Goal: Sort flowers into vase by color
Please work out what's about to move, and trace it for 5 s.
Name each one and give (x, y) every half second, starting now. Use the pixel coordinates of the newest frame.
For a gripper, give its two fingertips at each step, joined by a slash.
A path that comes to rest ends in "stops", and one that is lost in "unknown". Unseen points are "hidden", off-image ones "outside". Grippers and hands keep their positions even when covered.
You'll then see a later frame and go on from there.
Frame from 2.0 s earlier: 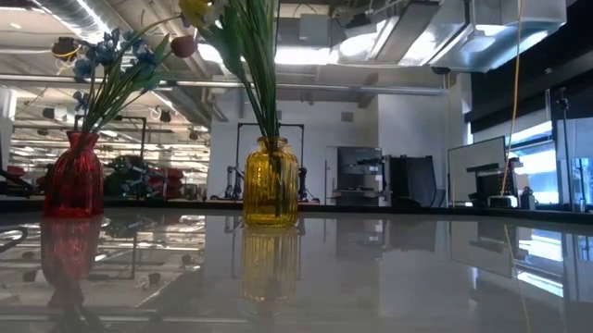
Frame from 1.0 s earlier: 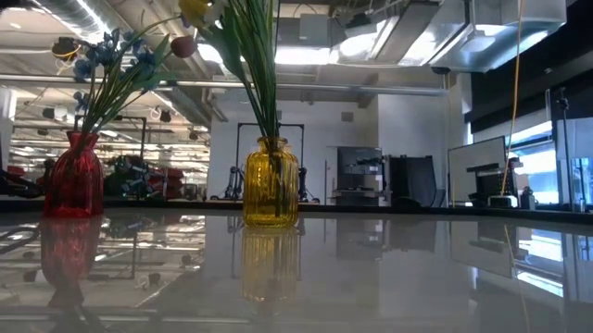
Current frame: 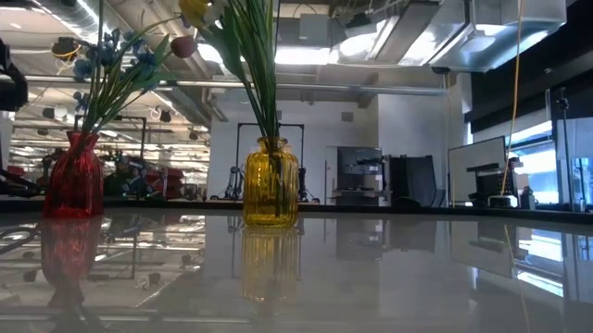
pink tulip: (101, 14) (102, 33) (107, 56) (115, 69) (123, 82) stops
long-stemmed flower: hidden hidden hidden hidden hidden hidden hidden hidden (408, 23) hidden (275, 24)
robot's left gripper: outside (127, 1)/(127, 1) (127, 22)/(128, 17) (124, 25)/(126, 9) outside outside outside outside outside outside outside

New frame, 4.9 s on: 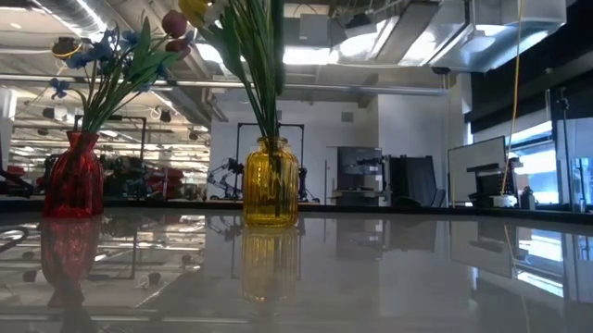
red glass vase: (75, 177) (75, 177) (75, 177) (75, 177) (75, 177) (75, 177) (75, 177) (74, 176) (69, 175) (57, 174) (58, 173)
pink tulip: (125, 85) (125, 85) (125, 85) (125, 85) (125, 85) (125, 85) (125, 85) (125, 84) (121, 81) (115, 77) (116, 75)
long-stemmed flower: (277, 19) (269, 38) (262, 57) (261, 65) (260, 73) stops
flower with leafy green stem: hidden hidden hidden hidden hidden hidden (95, 19) (108, 46) (107, 65) (103, 71) (102, 67)
robot's left gripper: outside outside outside outside outside outside (144, 5)/(144, 5) (139, 67)/(139, 67) (131, 116)/(133, 115) (119, 126)/(125, 122) (124, 104)/(129, 98)

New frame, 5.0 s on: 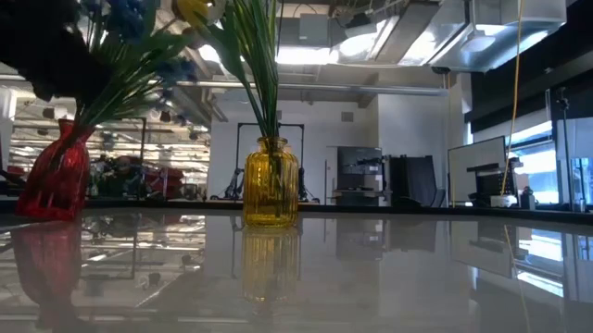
red glass vase: (58, 173) (47, 173) (36, 172) (12, 171) (3, 171) (22, 172) (61, 174) (92, 176) (82, 174) (67, 173) (61, 172)
pink tulip: (116, 75) (98, 71) (80, 67) (55, 63) (48, 63) (65, 67) (96, 74) (120, 79) (114, 73) (103, 67) (96, 66)
flower with leafy green stem: (102, 67) (84, 67) (67, 67) (44, 60) (37, 60) (55, 65) (85, 73) (107, 79) (104, 68) (96, 57) (84, 53)
robot's left gripper: (125, 100)/(130, 93) (112, 112)/(112, 105) (101, 110)/(98, 101) (91, 90)/(84, 79) (78, 95)/(71, 86) (92, 82)/(92, 81) (113, 91)/(113, 90) (128, 100)/(128, 99) (136, 88)/(136, 82) (137, 76)/(136, 70) (126, 60)/(120, 54)

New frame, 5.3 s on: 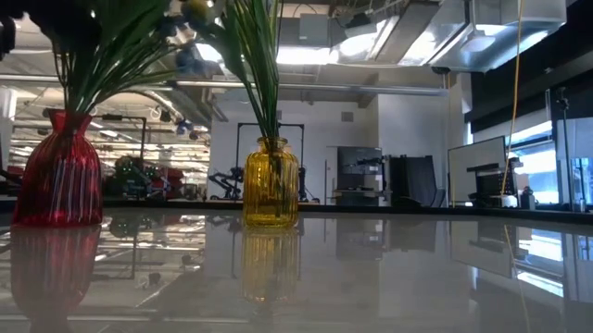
flower with leafy green stem: (77, 53) (71, 56) (68, 56) (65, 57) (65, 57) (68, 57) (72, 57) (72, 57) (76, 57) (83, 57) (85, 57)
robot's left gripper: (115, 45)/(105, 35) (76, 55)/(64, 41) outside outside outside (18, 61)/(18, 60) (43, 25)/(43, 25) outside outside outside (62, 8)/(62, 8)
robot's right gripper: outside outside outside outside outside outside outside outside outside outside (384, 74)/(384, 74)

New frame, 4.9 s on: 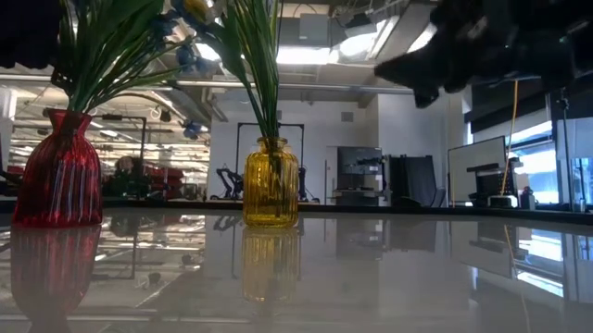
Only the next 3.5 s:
robot's right gripper: (375, 60)/(375, 60) (443, 98)/(443, 98) (466, 87)/(466, 87) (484, 77)/(483, 77) (491, 70)/(490, 71) stops

